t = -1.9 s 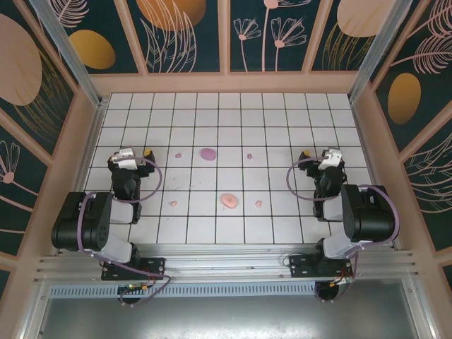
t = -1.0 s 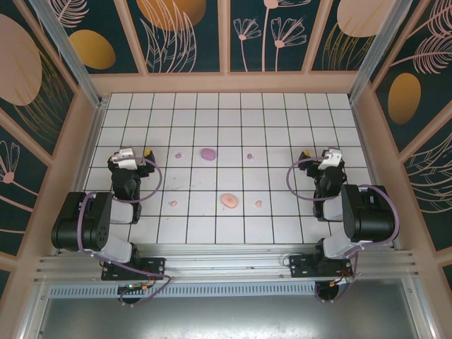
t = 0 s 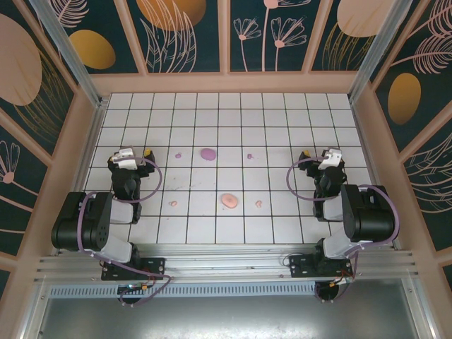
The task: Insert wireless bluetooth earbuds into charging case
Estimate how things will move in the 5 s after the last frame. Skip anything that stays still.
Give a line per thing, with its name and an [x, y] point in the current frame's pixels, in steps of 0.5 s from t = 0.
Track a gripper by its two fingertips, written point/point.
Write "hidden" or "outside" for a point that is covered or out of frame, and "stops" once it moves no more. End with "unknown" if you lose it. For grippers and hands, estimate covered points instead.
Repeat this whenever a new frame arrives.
pink earbud charging case: [229, 201] [229, 201] [229, 201] [229, 201] [229, 201] [228, 200] [228, 199] [227, 194] [225, 182] [226, 172] [227, 174]
robot's left gripper: [120, 154]/[145, 149] [117, 151]/[142, 145] [106, 148]/[131, 136] [150, 161]/[171, 155] [160, 174]/[181, 169] [161, 163]/[181, 167] [178, 169]/[193, 184] [185, 172]/[196, 189] [197, 169]/[202, 183] [214, 167]/[217, 184] [221, 166]/[223, 182]
robot's right gripper: [307, 151]/[332, 154] [305, 150]/[329, 152] [286, 133]/[309, 130] [228, 203]/[245, 190] [226, 210]/[240, 198] [229, 206]/[237, 199] [227, 205]/[235, 196] [226, 205]/[230, 199] [227, 184]/[231, 178] [228, 179]/[231, 172] [229, 182]/[231, 174]

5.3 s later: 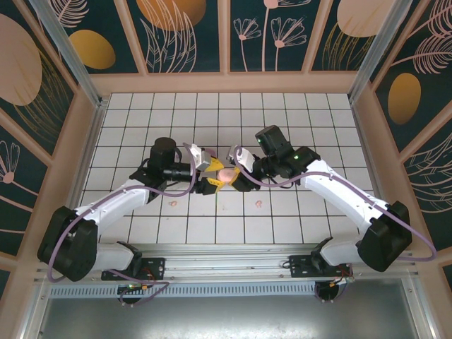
pink earbud charging case: [227, 175] [222, 171] [216, 167] [214, 166] [212, 165] [211, 166] [213, 167] [215, 168] [214, 168] [216, 171] [218, 169]
robot's left gripper: [224, 168]/[225, 182] [225, 172]/[225, 180] [211, 166]/[213, 172] [211, 166]/[212, 173] [209, 164]/[210, 171] [209, 169]/[210, 175] [210, 168]/[211, 174] [212, 167]/[212, 173] [211, 166]/[212, 172] [213, 170]/[213, 176] [215, 167]/[215, 173]
robot's right gripper: [229, 183]/[231, 175] [228, 183]/[232, 171] [231, 174]/[237, 155] [216, 175]/[222, 158] [216, 169]/[223, 154] [217, 156]/[225, 144] [223, 158]/[233, 147] [218, 176]/[225, 163] [215, 168]/[222, 155] [216, 153]/[226, 144] [222, 173]/[228, 156]

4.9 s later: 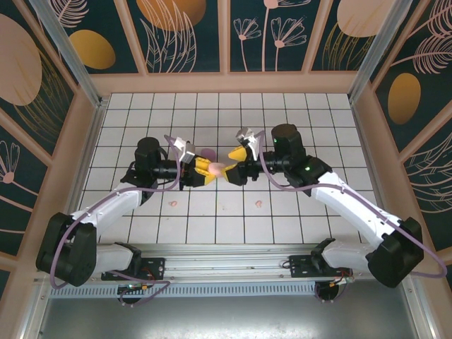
pink earbud charging case: [218, 169] [219, 169] [218, 172] [216, 172] [215, 173] [213, 174] [213, 174] [213, 173] [213, 173] [213, 176] [214, 179]
robot's left gripper: [215, 168]/[215, 174] [216, 168]/[215, 175] [216, 171]/[215, 177] [213, 170]/[212, 177] [212, 170]/[212, 177] [211, 172]/[211, 179] [210, 173]/[209, 183] [210, 175]/[209, 182] [210, 172]/[210, 180] [210, 176]/[210, 183] [210, 177]/[210, 183]
robot's right gripper: [221, 171]/[228, 155] [219, 182]/[222, 163] [212, 184]/[214, 168] [214, 183]/[215, 174] [212, 184]/[213, 172] [211, 182]/[212, 173] [211, 183]/[211, 175] [211, 184]/[211, 175] [214, 181]/[214, 170] [216, 168]/[219, 155] [216, 164]/[221, 151]

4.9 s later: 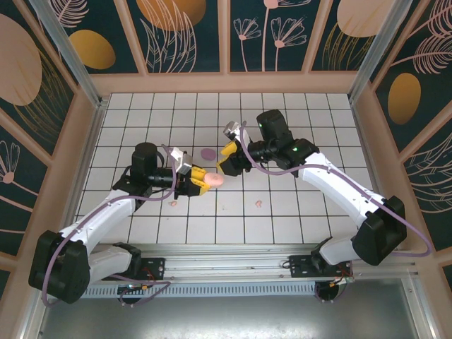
pink earbud charging case: [213, 179] [215, 176] [188, 164] [162, 155] [151, 148] [152, 141] [152, 137] [152, 137] [153, 137] [158, 140] [179, 151]
robot's left gripper: [210, 178]/[210, 184] [212, 175]/[212, 181] [193, 165]/[196, 169] [150, 158]/[156, 159] [148, 148]/[154, 147] [147, 142]/[154, 141] [148, 141]/[154, 141] [148, 141]/[154, 141] [149, 141]/[155, 141] [151, 143]/[158, 143] [174, 151]/[178, 155]
robot's right gripper: [216, 165]/[220, 152] [221, 175]/[226, 159] [216, 171]/[225, 159] [199, 199]/[204, 199] [165, 201]/[173, 204] [165, 203]/[173, 207] [167, 205]/[175, 208] [168, 202]/[174, 205] [167, 199]/[172, 201] [168, 200]/[171, 200] [202, 188]/[204, 189]

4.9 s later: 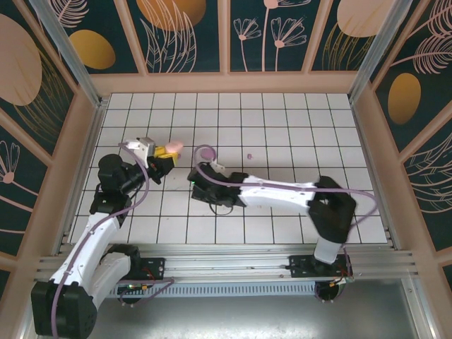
pink earbud charging case: [174, 148] [201, 163] [207, 162] [209, 165] stops
robot's left gripper: [169, 149]/[174, 152] [195, 163]/[198, 169] [204, 162]/[207, 168] [205, 166]/[208, 172] stops
robot's right gripper: [196, 191]/[198, 191] [209, 178]/[210, 178] [212, 171]/[213, 172] [215, 168]/[216, 168] [213, 174]/[214, 174] [213, 171]/[214, 172] [210, 174]/[211, 175] [212, 179]/[213, 179] [213, 173]/[214, 173] [212, 171]/[214, 171] [215, 167]/[216, 167]

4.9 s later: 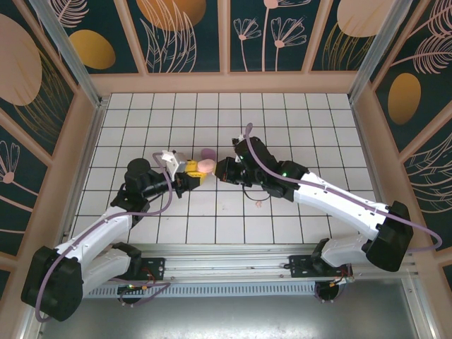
robot's left gripper: [202, 167]/[205, 172] [206, 173]/[208, 179] [206, 172]/[209, 178] [206, 172]/[209, 178] [206, 173]/[209, 178] [206, 172]/[209, 178] [208, 172]/[210, 178] stops
robot's right gripper: [215, 168]/[216, 169] [212, 163]/[213, 163] [208, 172]/[209, 172] [206, 170]/[208, 170] [204, 172]/[208, 172] [201, 171]/[208, 171] [210, 165]/[218, 165] [220, 162]/[227, 162] [260, 170]/[266, 172] [256, 195]/[265, 198] [252, 198]/[263, 201]

